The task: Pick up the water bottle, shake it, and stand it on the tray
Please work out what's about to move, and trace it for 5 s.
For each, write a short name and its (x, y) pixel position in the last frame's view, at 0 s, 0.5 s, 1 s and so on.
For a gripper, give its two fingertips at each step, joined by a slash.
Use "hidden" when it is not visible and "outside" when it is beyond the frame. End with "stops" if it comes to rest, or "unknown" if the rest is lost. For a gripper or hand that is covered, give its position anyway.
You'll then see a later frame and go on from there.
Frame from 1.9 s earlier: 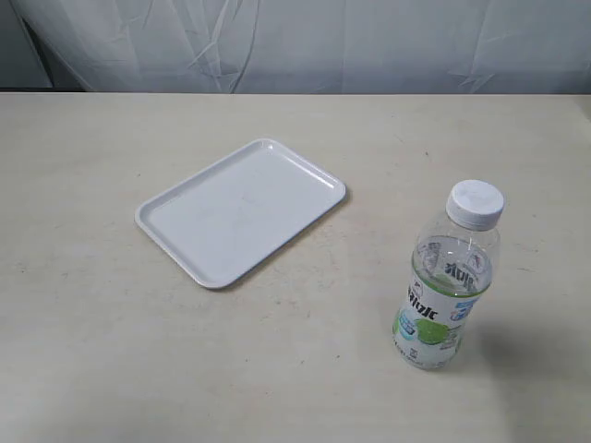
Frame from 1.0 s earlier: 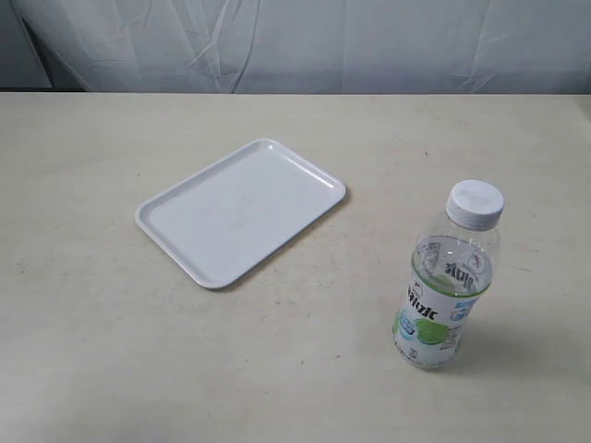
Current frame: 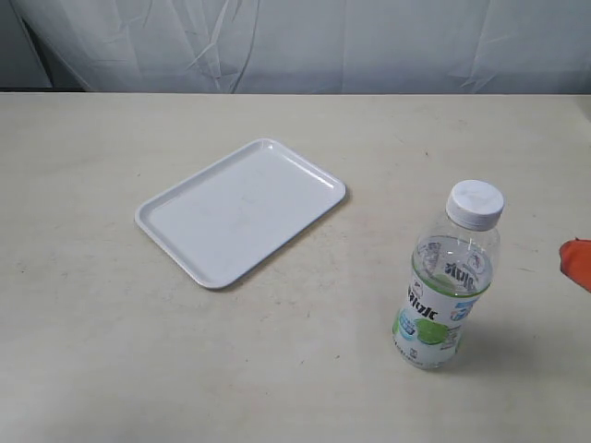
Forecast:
clear water bottle with white cap: (447, 278) (447, 278) (447, 278) (445, 278) (440, 279) (444, 281) (444, 281) (443, 281) (423, 275) (353, 245) (265, 112)
robot's right gripper: (568, 255)/(568, 255) (535, 320)/(535, 320) outside outside (493, 299)/(493, 299) (467, 354)/(467, 354) (411, 374)/(502, 347) (402, 329)/(489, 293) (396, 296)/(456, 273) (318, 261)/(377, 233) (212, 106)/(267, 83)

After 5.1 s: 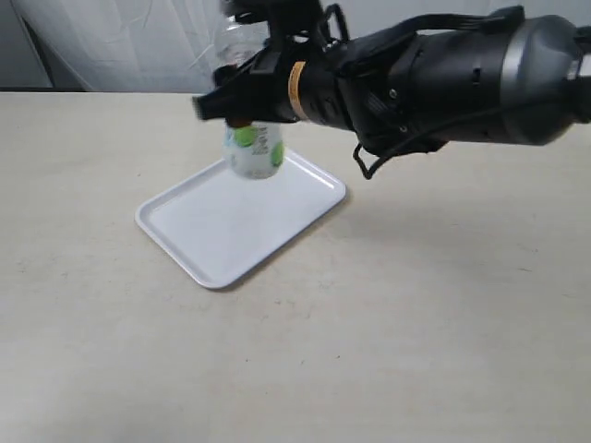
clear water bottle with white cap: (248, 85) (271, 75) (254, 81) (257, 57) (263, 41) (243, 50) (239, 49) (278, 79) (319, 67) (243, 90) (243, 108)
robot's right gripper: (230, 83)/(287, 68) (230, 81)/(281, 61) (237, 100)/(290, 87) (221, 112)/(271, 89) (233, 39)/(289, 18) (216, 64)/(271, 37) (211, 53)/(270, 30) (252, 82)/(308, 70) (284, 68)/(339, 63) (221, 91)/(268, 80) (216, 153)/(255, 127)

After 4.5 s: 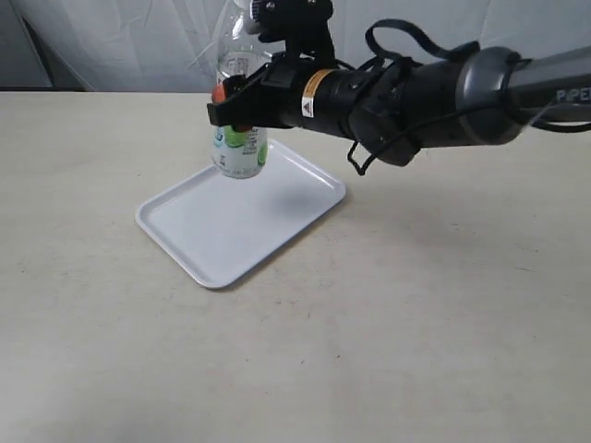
clear water bottle with white cap: (243, 90) (243, 108) (244, 126) (245, 133) stops
robot's right gripper: (221, 91)/(268, 80) (216, 153)/(255, 127) (210, 163)/(262, 125) (226, 178)/(282, 139) (350, 188)/(382, 172) (457, 202)/(460, 201) (550, 165)/(553, 164) outside outside stops

